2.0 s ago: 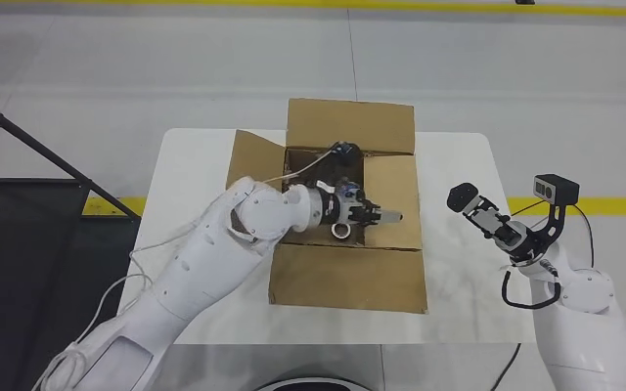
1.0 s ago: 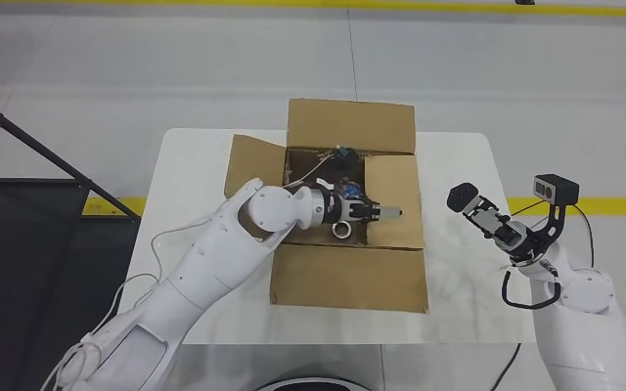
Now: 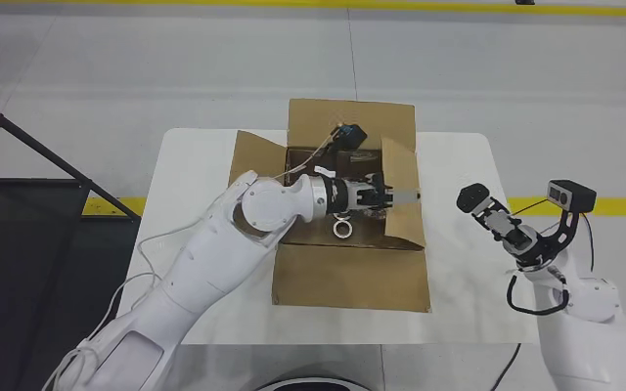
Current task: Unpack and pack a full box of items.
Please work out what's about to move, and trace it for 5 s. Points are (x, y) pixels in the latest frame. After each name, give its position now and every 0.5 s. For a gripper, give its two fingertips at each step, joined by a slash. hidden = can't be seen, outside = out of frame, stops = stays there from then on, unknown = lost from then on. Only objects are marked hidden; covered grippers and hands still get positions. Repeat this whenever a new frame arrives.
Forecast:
robot's left gripper: (380, 186)/(419, 196) (416, 174)/(470, 193) (440, 183)/(496, 203) (442, 194)/(500, 212) (453, 182)/(512, 201) (402, 137)/(459, 158) (254, 154)/(287, 179) (215, 167)/(235, 196) (214, 155)/(228, 165) (209, 139)/(214, 137) (209, 139)/(214, 137)
robot's right gripper: (490, 216)/(462, 189) (535, 222)/(499, 191) (618, 229)/(570, 197) outside/(578, 202) outside/(578, 202) (602, 218)/(578, 172) (424, 222)/(456, 162) (375, 224)/(415, 169) (349, 220)/(390, 170) (338, 220)/(372, 177) (343, 223)/(376, 186)

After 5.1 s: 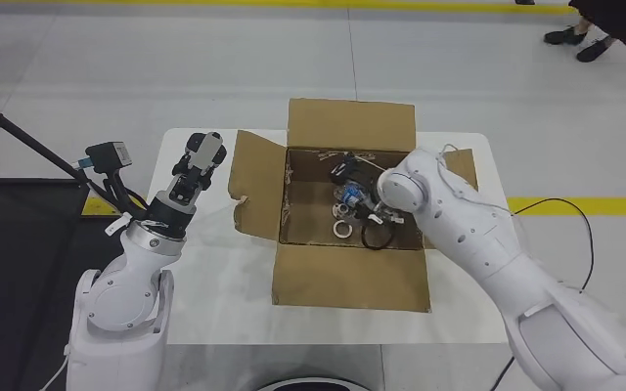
plastic water bottle: (366, 201) (364, 203) (361, 199) (365, 189) (372, 178) (383, 169) (449, 161) (499, 171) (496, 185) (483, 195) (479, 201)
robot's right gripper: (344, 223)/(378, 187) (350, 222)/(375, 194) (351, 213)/(366, 196) (343, 212)/(356, 191) (363, 199)/(380, 172) (365, 195)/(378, 175) (421, 175)/(439, 159) (496, 182)/(513, 174) (481, 188)/(491, 187) (467, 207)/(476, 208) (464, 213)/(473, 215)

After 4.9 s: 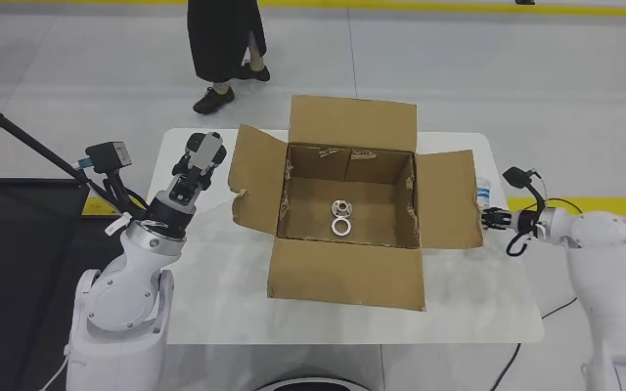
robot's left gripper: (209, 139)/(214, 137) (209, 139)/(214, 137) (209, 139)/(214, 137) (209, 139)/(214, 137) (177, 137)/(183, 129) (178, 155)/(196, 141) (200, 158)/(227, 143) (225, 157)/(245, 147) (224, 162)/(245, 151) (229, 160)/(244, 152) (230, 159)/(239, 154)
robot's right gripper: (464, 212)/(473, 214) (469, 213)/(483, 216) (466, 212)/(492, 215) (476, 201)/(509, 204) (505, 150)/(565, 139) (394, 172)/(444, 131) (361, 174)/(404, 134) (334, 211)/(370, 167) (325, 216)/(348, 187) (331, 214)/(348, 196) (331, 213)/(349, 197)

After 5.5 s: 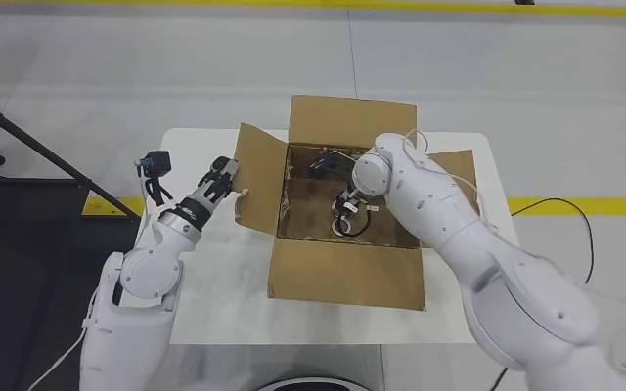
metal flange: (341, 208) (342, 209) (340, 208) (337, 201) (335, 200) (339, 200) (345, 199) (352, 198) (444, 195) (508, 221) (501, 240)
robot's left gripper: (232, 161)/(236, 159) (235, 163)/(235, 163) (234, 165)/(235, 165) (218, 176)/(245, 162) (196, 169)/(213, 148) stops
robot's right gripper: (331, 215)/(349, 198) (330, 216)/(346, 201) (335, 211)/(342, 204) (333, 204)/(340, 197) (326, 196)/(332, 189) (342, 213)/(348, 203) (342, 213)/(348, 203) (341, 203)/(349, 194) (434, 191)/(446, 185) (517, 217)/(528, 217) (497, 239)/(508, 239)

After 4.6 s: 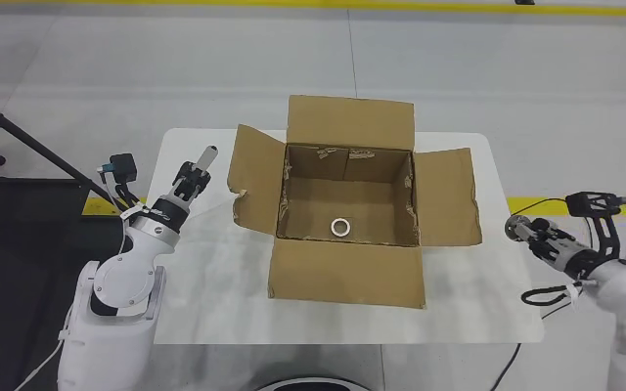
metal flange: (518, 228) (496, 243) (489, 247) (486, 248) (483, 249) hidden hidden hidden hidden hidden hidden
robot's right gripper: (516, 224)/(527, 224) (493, 240)/(504, 241) (478, 245)/(489, 245) (466, 240)/(505, 242) (493, 181)/(567, 166) (383, 186)/(437, 143) (334, 220)/(371, 183) (333, 221)/(353, 204) (336, 225)/(352, 212) (341, 224)/(347, 219) (336, 208)/(337, 207)

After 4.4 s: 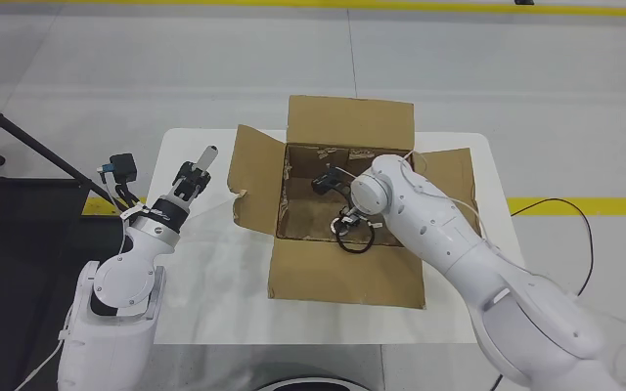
white tape roll: (339, 226) (337, 219) (335, 213) (445, 204) (521, 250) (497, 264) (472, 279) stops
robot's right gripper: (339, 226)/(349, 217) (339, 211)/(339, 211) (337, 207)/(338, 207) (444, 197)/(445, 196) (526, 245)/(527, 245) (488, 268)/(489, 268) (480, 277)/(482, 277) (465, 271)/(502, 269) (486, 216)/(535, 213) (446, 213)/(476, 208) (429, 213)/(459, 205)

